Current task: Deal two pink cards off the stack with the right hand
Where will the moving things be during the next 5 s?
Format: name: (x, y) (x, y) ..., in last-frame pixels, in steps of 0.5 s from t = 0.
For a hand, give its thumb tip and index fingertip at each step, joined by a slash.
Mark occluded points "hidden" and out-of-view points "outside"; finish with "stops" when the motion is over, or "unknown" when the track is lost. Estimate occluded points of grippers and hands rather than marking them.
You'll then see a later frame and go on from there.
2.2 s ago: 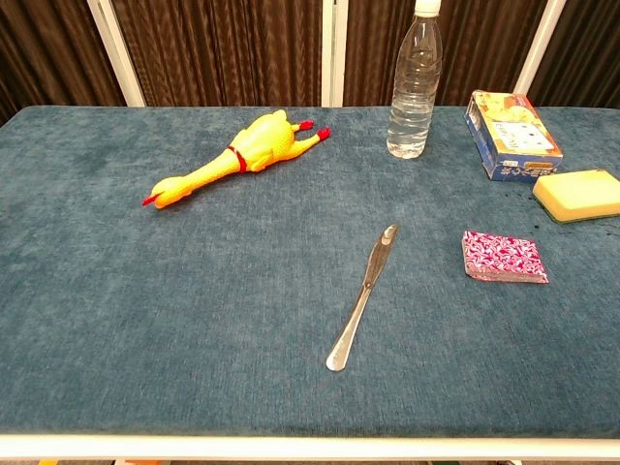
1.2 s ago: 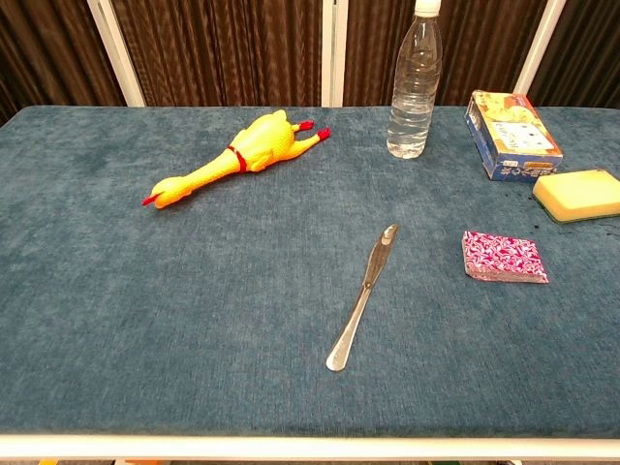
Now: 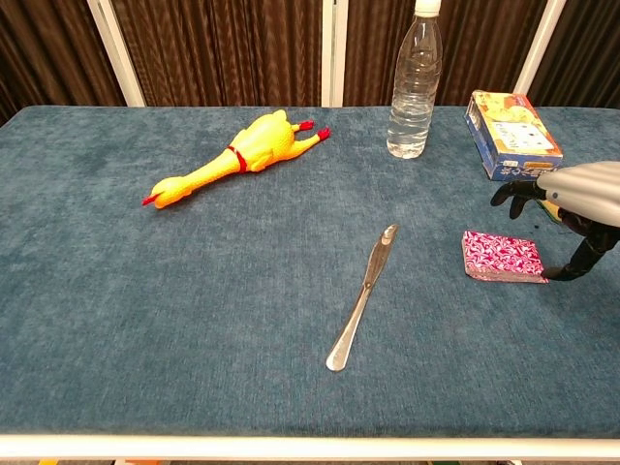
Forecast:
pink patterned card packet: (504, 255) (504, 255) (504, 255) (503, 255) (503, 256) (503, 254) (503, 245) (494, 220) (471, 199) (454, 202) (452, 205)
right robot hand: (543, 274)/(493, 203) (536, 286)/(487, 222) (524, 284)/(481, 227) (516, 281)/(480, 230) (512, 279)/(480, 233) (510, 276)/(480, 231) (508, 266)/(480, 222) (499, 241)/(473, 197) (476, 218)/(451, 180) (462, 219)/(436, 180) (467, 222)/(433, 174)

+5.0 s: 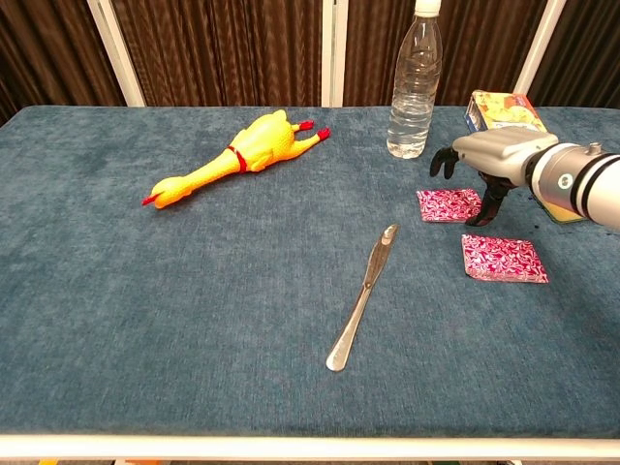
pink patterned card packet: (504, 258) (504, 258) (504, 258) (503, 258) (502, 257) (501, 254) (503, 260) (512, 297) (511, 318) (508, 326) (507, 327)
right robot hand: (467, 222)/(433, 174) (496, 232)/(458, 185) (522, 275)/(477, 224) (514, 281)/(475, 235) (510, 278)/(476, 236) (510, 276)/(475, 232) (515, 283)/(477, 236) (529, 323)/(484, 272) (527, 346)/(480, 292) (528, 353)/(472, 293) (555, 307)/(493, 229)

